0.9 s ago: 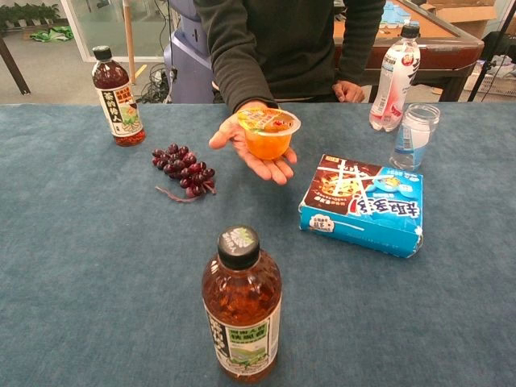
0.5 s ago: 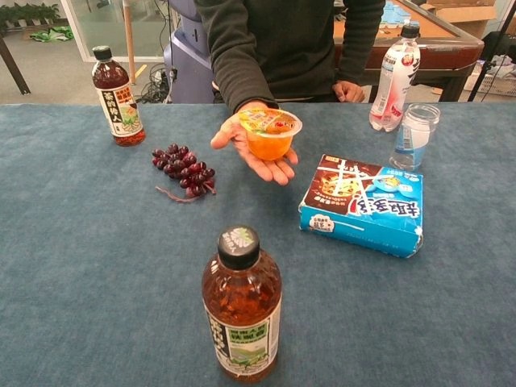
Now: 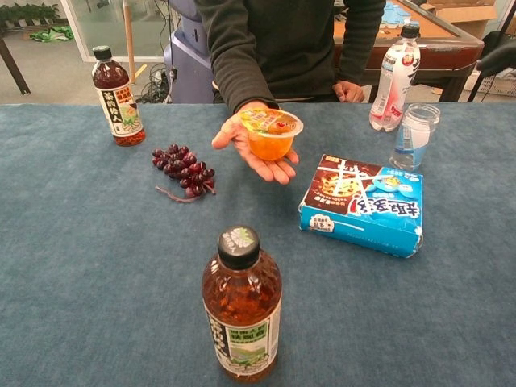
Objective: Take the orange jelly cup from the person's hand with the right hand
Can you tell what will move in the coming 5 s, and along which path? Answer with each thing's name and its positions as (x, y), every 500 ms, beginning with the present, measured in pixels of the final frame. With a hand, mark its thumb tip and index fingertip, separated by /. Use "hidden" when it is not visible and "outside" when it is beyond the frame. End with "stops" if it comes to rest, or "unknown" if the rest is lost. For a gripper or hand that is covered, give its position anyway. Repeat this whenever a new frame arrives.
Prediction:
orange jelly cup: (271, 133) (272, 134) (272, 133) (270, 133) (270, 130) (274, 124) (345, 103) (386, 131) (382, 157) (379, 163) (380, 164)
robot hand: outside (370, 124)/(335, 66) (289, 141)/(260, 84) (264, 151)/(239, 95) (262, 151)/(236, 108) (259, 136)/(242, 101) (332, 115)/(313, 82) (372, 143)/(352, 115) (369, 169)/(345, 141) (396, 146)/(362, 94) (496, 111)/(460, 38)
human hand on the left: (214, 145)/(285, 181) (215, 145)/(285, 181) (218, 145)/(288, 178) (215, 150)/(284, 179) (215, 148)/(275, 174) (216, 144)/(275, 167) stops

